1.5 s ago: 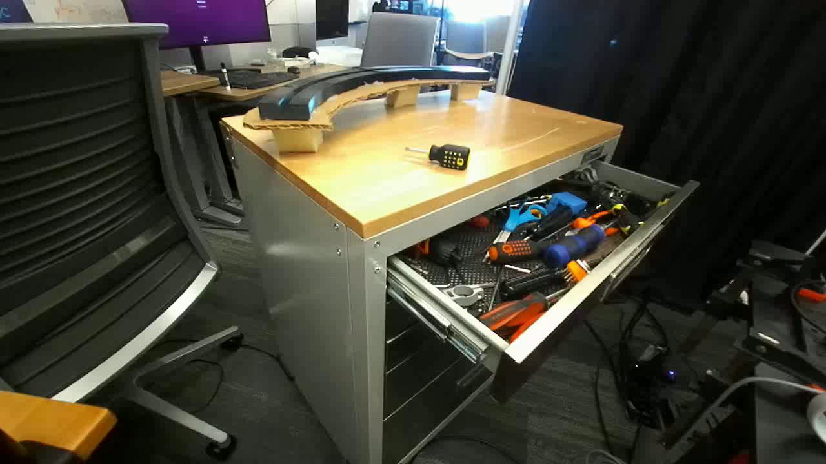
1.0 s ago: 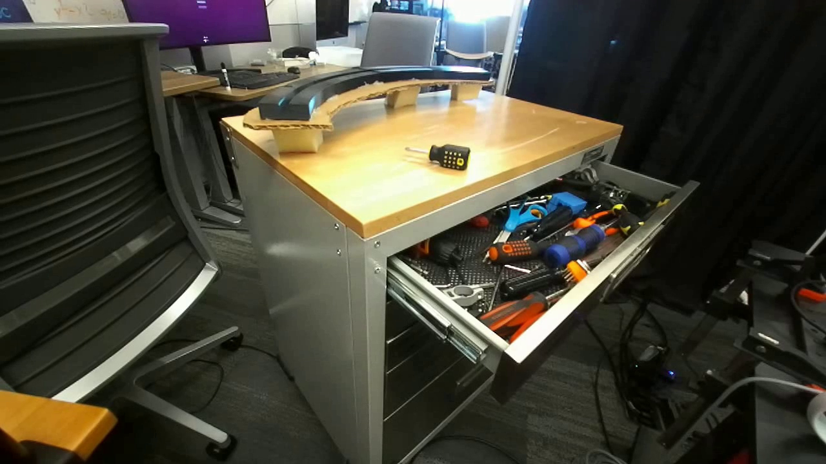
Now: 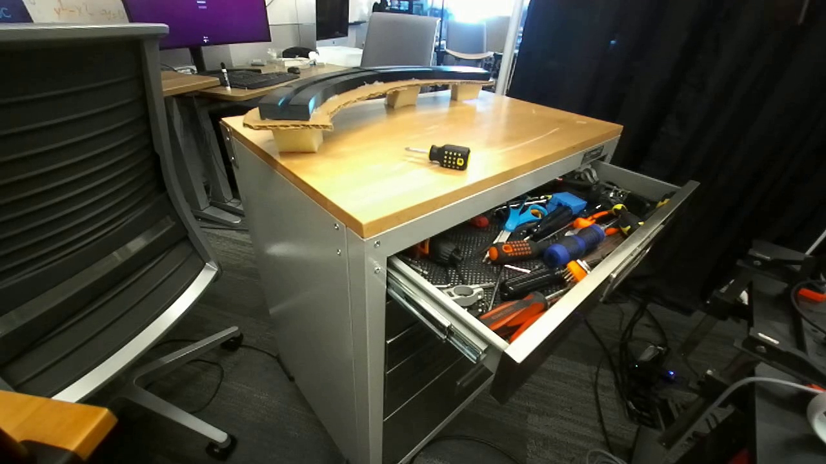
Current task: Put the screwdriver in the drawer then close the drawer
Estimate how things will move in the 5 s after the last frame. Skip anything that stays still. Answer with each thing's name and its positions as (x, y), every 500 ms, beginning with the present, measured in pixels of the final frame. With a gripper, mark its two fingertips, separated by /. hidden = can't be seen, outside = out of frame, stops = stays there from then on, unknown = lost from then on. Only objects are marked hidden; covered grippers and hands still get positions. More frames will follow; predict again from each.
stubby black and yellow screwdriver: (443, 156) (443, 156) (443, 156) (451, 158) (478, 165) (504, 171) (525, 249) (525, 263) (525, 263) (518, 259) hidden
black-fronted metal tool drawer: (542, 263) (542, 263) (542, 263) (542, 263) (542, 263) (542, 263) (542, 263) (542, 263) (542, 263) (532, 259) (497, 246)
gripper: (807, 9)/(779, 28) (621, 109)/(591, 122) (518, 154)/(483, 163) (472, 156)/(436, 163) (450, 159)/(436, 163) (500, 175)/(491, 182) (547, 197)/(538, 212) (612, 199)/(593, 226) (668, 235)/(647, 252) (648, 263)/(646, 265) (584, 242)/(581, 244)

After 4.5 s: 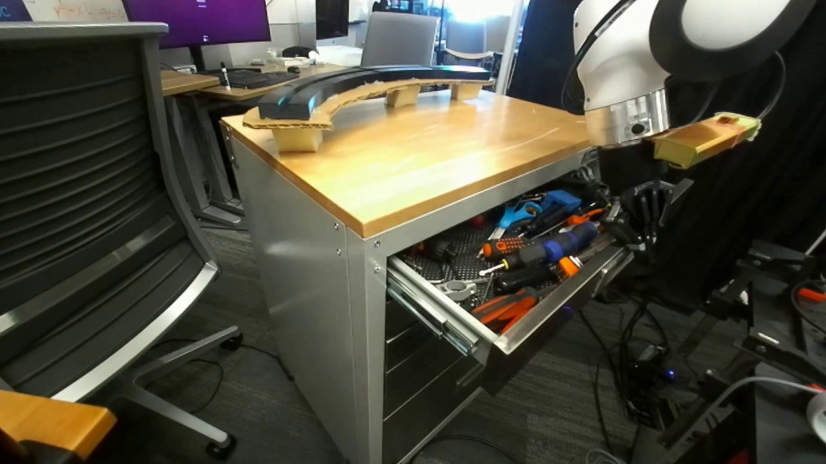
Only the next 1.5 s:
black-fronted metal tool drawer: (532, 259) (495, 246) (475, 236) (470, 233)
gripper: (646, 263)/(644, 264) (578, 240)/(575, 242) (519, 224)/(517, 225) (545, 199)/(527, 209)

